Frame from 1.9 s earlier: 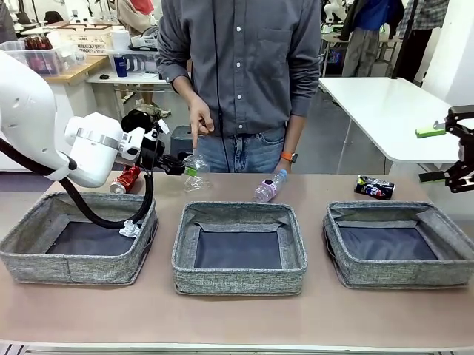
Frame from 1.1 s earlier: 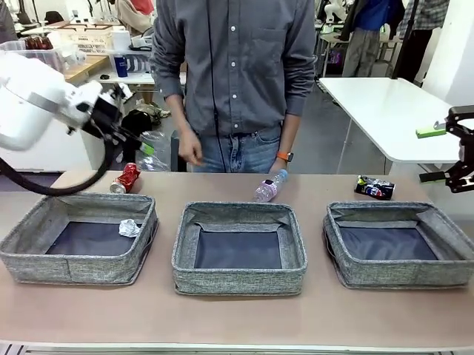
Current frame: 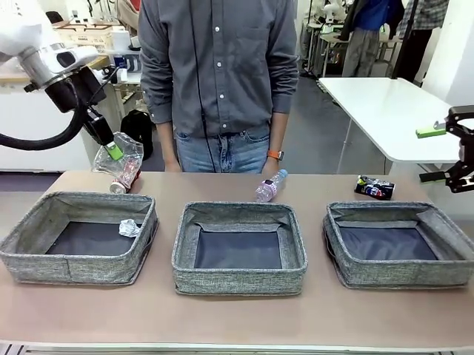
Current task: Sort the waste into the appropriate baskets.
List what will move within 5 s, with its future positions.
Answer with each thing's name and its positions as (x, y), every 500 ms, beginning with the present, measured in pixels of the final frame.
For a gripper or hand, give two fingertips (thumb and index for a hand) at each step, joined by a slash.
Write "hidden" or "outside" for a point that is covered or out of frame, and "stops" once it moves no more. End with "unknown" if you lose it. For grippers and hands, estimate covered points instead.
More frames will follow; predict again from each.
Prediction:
clear plastic cup: (118, 158) (108, 166) (207, 141) (209, 132) (206, 116) (213, 104) (218, 96) (217, 76) stops
hand on the left: (181, 177)/(176, 187) (183, 177)/(179, 188) (196, 175)/(192, 187) (199, 176)/(194, 188) stops
hand on the right: (261, 176)/(264, 187) (264, 176)/(268, 187) (276, 178)/(280, 189) (280, 179)/(283, 190) (281, 180)/(285, 191) (281, 180)/(285, 191) (281, 180)/(285, 191) (281, 180)/(285, 191) (281, 179)/(285, 190) (293, 164)/(293, 174) (309, 146)/(304, 155)
robot's left gripper: (117, 158)/(117, 158) (108, 162)/(108, 162) (207, 129)/(207, 129) (211, 116)/(211, 116) (217, 100)/(217, 100) (224, 83)/(224, 83) (226, 87)/(226, 87) (223, 50)/(223, 50) (230, 66)/(230, 66) stops

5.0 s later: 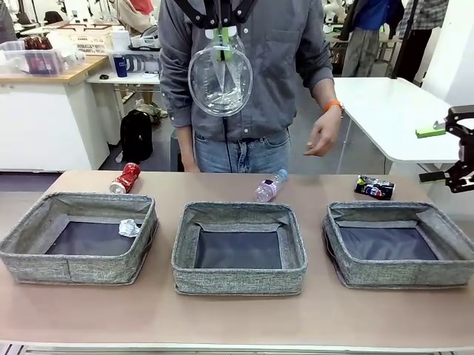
clear plastic cup: (220, 78) (220, 78) (237, 78) (259, 79) (331, 113) (354, 144) (361, 171) (364, 196) (367, 221) (373, 234) (382, 239)
hand on the right: (309, 146)/(304, 155) (332, 159)/(355, 177) (337, 162)/(366, 182) (338, 163)/(366, 183) (339, 163)/(368, 183) (338, 162)/(367, 182) (337, 162)/(365, 182) (337, 159)/(364, 178) (336, 156)/(362, 174) (330, 154)/(353, 171) (320, 154)/(339, 169)
robot's left gripper: (230, 63)/(230, 63) (230, 63)/(230, 63) (230, 63)/(230, 63) (251, 64)/(251, 64) (341, 99)/(341, 99) (363, 174)/(363, 174) (366, 160)/(366, 160) (383, 186)/(383, 186) (398, 190)/(370, 192) (404, 187)/(362, 189) (403, 180)/(358, 183)
robot's right gripper: (419, 178)/(415, 135) (419, 178)/(415, 135) (419, 178)/(415, 135) (432, 179)/(430, 136) outside outside stops

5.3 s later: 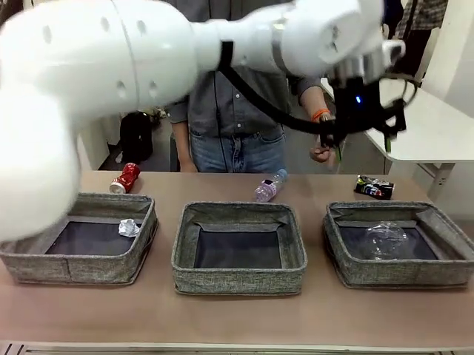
hand on the left: (198, 177)/(193, 188) (187, 177)/(182, 188) (182, 175)/(178, 186) (181, 175)/(177, 186) (190, 175)/(185, 186) (196, 176)/(191, 187) stops
hand on the right: (314, 154)/(331, 168) (281, 169)/(286, 180) (271, 173)/(275, 184) (267, 175)/(270, 186) (273, 178)/(276, 189) (277, 180)/(281, 191) (279, 176)/(283, 187) (297, 162)/(300, 172) (334, 145)/(352, 156) (339, 144)/(363, 159) (340, 144)/(362, 162)
robot's left gripper: (387, 154)/(343, 160) (316, 143)/(273, 153) (249, 124)/(212, 152) (183, 112)/(171, 157) (142, 119)/(143, 167) (152, 114)/(151, 162) stops
robot's right gripper: outside outside (440, 201)/(440, 153) (368, 164)/(374, 113) (332, 164)/(333, 117) (336, 160)/(339, 113) (336, 161)/(339, 113) (336, 161)/(339, 113) (336, 161)/(339, 113) (336, 161)/(339, 113) (344, 186)/(328, 152)

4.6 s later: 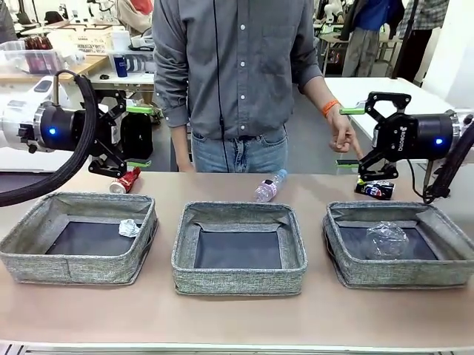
robot's right gripper: (336, 161)/(339, 113) (354, 187)/(332, 159) (408, 168)/(374, 167) (412, 183)/(406, 199) (416, 182)/(411, 197) (398, 171)/(388, 184) (389, 161)/(379, 175) (391, 161)/(381, 175) (388, 167)/(377, 180) (387, 172)/(376, 185) (382, 182)/(381, 183)

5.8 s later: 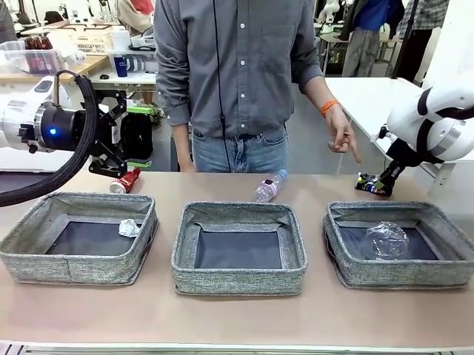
crushed black Pepsi can: (375, 185) (381, 167) (386, 152) (385, 148) (374, 139) (355, 125) (337, 112) (319, 99) (301, 86) (282, 51) (263, 21)
hand on the left: (196, 175)/(190, 186) (194, 175)/(190, 186) (192, 175)/(187, 186) (183, 175)/(178, 186) (181, 175)/(175, 186) (183, 175)/(178, 186) (185, 175)/(180, 186) (188, 175)/(182, 186) stops
hand on the right: (337, 144)/(360, 162) (328, 141)/(339, 153) (315, 143)/(317, 150) (289, 163)/(292, 173) (279, 171)/(282, 182) (280, 172)/(283, 183) (282, 173)/(285, 184) (283, 174)/(286, 185) stops
robot's right gripper: (382, 179)/(378, 185) (381, 180)/(377, 186) (398, 143)/(393, 149) (391, 140)/(387, 148) (392, 138)/(387, 145) (383, 137)/(377, 143) (383, 137)/(377, 143) (377, 136)/(369, 141) (320, 83)/(305, 86) (297, 63)/(275, 68) (271, 7)/(247, 12)

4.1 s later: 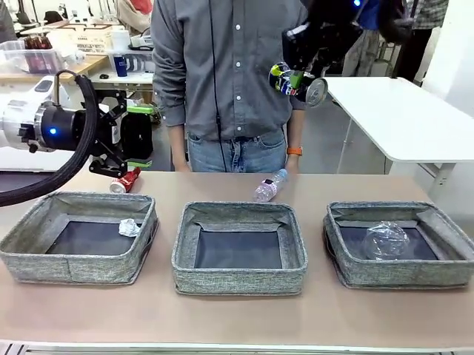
crushed black Pepsi can: (298, 84) (279, 42) (259, 18) (239, 27) stops
hand on the right: (284, 175)/(287, 186) (285, 175)/(288, 186) (286, 176)/(289, 187) (288, 177)/(291, 188) (288, 177)/(291, 188) (287, 177)/(290, 188) (287, 177)/(290, 188) (275, 165)/(274, 173) (250, 148)/(252, 164) (238, 149)/(246, 175) (237, 155)/(248, 184)
robot's right gripper: (313, 82)/(296, 84) (293, 49)/(270, 55) (266, 7)/(242, 10) (254, 21)/(230, 24) stops

